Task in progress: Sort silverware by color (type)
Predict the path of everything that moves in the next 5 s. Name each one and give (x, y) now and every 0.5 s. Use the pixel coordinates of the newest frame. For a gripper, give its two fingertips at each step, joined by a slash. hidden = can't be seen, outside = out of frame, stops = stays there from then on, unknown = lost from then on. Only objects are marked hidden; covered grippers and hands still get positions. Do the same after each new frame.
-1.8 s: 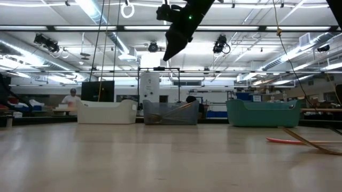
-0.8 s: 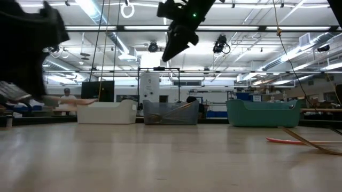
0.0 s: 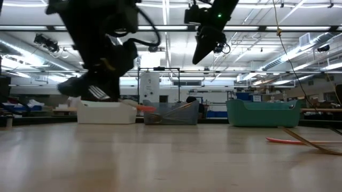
red-handled fork: (122, 101) (158, 96) (169, 84) (179, 72) (184, 66) (185, 63) (185, 61) (187, 62) (191, 64) (197, 68) (210, 76)
robot's left gripper: (117, 100)/(116, 100) (152, 96)/(151, 96) (169, 82)/(169, 83) (178, 69)/(178, 70) (180, 65)/(180, 66) (181, 63)/(180, 64) (182, 59)/(182, 60) (182, 58)/(182, 59) (188, 52)/(186, 61) (186, 59)/(183, 68) (191, 62)/(190, 68)
robot's right gripper: (194, 64)/(194, 63) (207, 66)/(207, 65) (204, 65)/(205, 66) (192, 60)/(194, 62) (185, 62)/(187, 65) (182, 58)/(184, 62) (184, 61)/(186, 64) (185, 63)/(185, 63) (187, 65)/(187, 65) (191, 68)/(191, 68) (209, 80)/(209, 80)

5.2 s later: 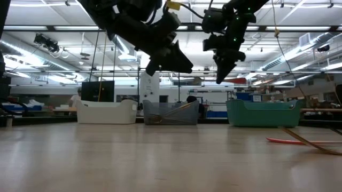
red-handled fork: (217, 81) (240, 82) (250, 77) (259, 73) (259, 73) (257, 89) (264, 103) (264, 104) (265, 106) stops
robot's left gripper: (192, 66)/(191, 71) (186, 78)/(185, 79) (186, 79)/(184, 80) (185, 81)/(183, 81) (181, 85)/(180, 84) (184, 80)/(183, 79) stops
robot's right gripper: (217, 83)/(217, 83) (243, 83)/(243, 83) (251, 72)/(251, 72) (261, 73)/(261, 73) (262, 75)/(261, 75) (258, 89)/(258, 89) (265, 104)/(265, 104) (265, 109)/(264, 109) stops

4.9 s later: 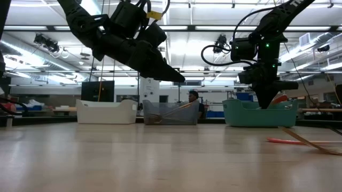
red-handled fork: (265, 108) (265, 107) (263, 106) (261, 104) (259, 103) (255, 106) (249, 100) (250, 94) (250, 93) (250, 106) hidden
green plastic bin: (260, 114) (260, 114) (260, 114) (259, 114) (257, 114) (257, 114) (257, 114) (256, 114) (255, 114) stops
robot's right gripper: (264, 110)/(262, 109) (264, 109)/(263, 109) (263, 109)/(262, 108) (263, 108)/(262, 108) (258, 106)/(257, 106) (257, 108)/(256, 108) (251, 103)/(249, 102) (254, 93)/(252, 93) (251, 93)/(250, 93) (253, 105)/(252, 104) (258, 108)/(253, 107)

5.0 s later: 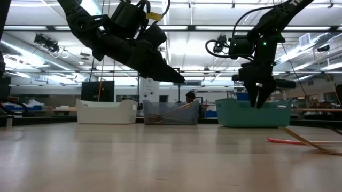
robot's left gripper: (184, 81)/(183, 79) (184, 81)/(183, 79) (183, 82)/(183, 79) (183, 83)/(183, 79) (180, 88)/(181, 82) (178, 89)/(179, 83) (178, 89)/(178, 83) stops
robot's right gripper: (258, 108)/(253, 107) (254, 100)/(249, 98) (248, 84)/(244, 82) (249, 76)/(248, 78) (269, 77)/(268, 80) (314, 93)/(312, 97) outside outside outside outside outside

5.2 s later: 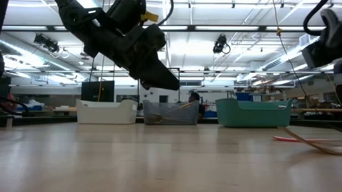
silver fork: (338, 129) (316, 103) (262, 103) (226, 95) (208, 78) (200, 60) (200, 49) (200, 38) (199, 33) (197, 28) (196, 28)
robot's left gripper: (177, 89)/(177, 84) (172, 66)/(171, 61) (165, 77)/(162, 75) (160, 81)/(158, 78) (163, 77)/(161, 73) (167, 70)/(165, 66) (175, 56)/(174, 50) (181, 51)/(184, 48) (196, 42)/(200, 38) (201, 36)/(205, 30) (203, 33)/(205, 31)
robot's right gripper: outside (320, 103)/(319, 103) (253, 101)/(253, 101) (215, 94)/(215, 94) (201, 74)/(201, 74) (195, 57)/(196, 57) (197, 50)/(197, 50) (199, 33)/(199, 33) (197, 22)/(197, 22) (197, 15)/(197, 15) (196, 15)/(196, 15)

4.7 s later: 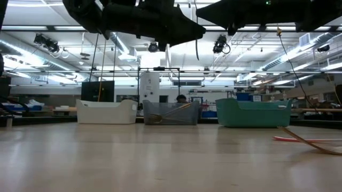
silver fork: (197, 26) (196, 29) (193, 33) (181, 37) (168, 41) (149, 57) (132, 73) (121, 88) (113, 100) (108, 106) hidden
robot's left gripper: (202, 35)/(205, 30) (204, 34)/(204, 33) (200, 46)/(200, 45) (191, 64)/(192, 63) (174, 56)/(175, 56) (149, 64)/(149, 64) (131, 80)/(132, 80) (121, 94)/(121, 94) (104, 106)/(104, 107) (98, 115)/(99, 116) (99, 115)/(100, 117)
robot's right gripper: (196, 14)/(196, 14) (196, 16)/(196, 16) (197, 28)/(198, 29) (200, 43)/(201, 44) (203, 53)/(203, 53) (202, 54)/(203, 55) (203, 64)/(204, 64) (203, 64)/(204, 64) (203, 62)/(204, 62) stops

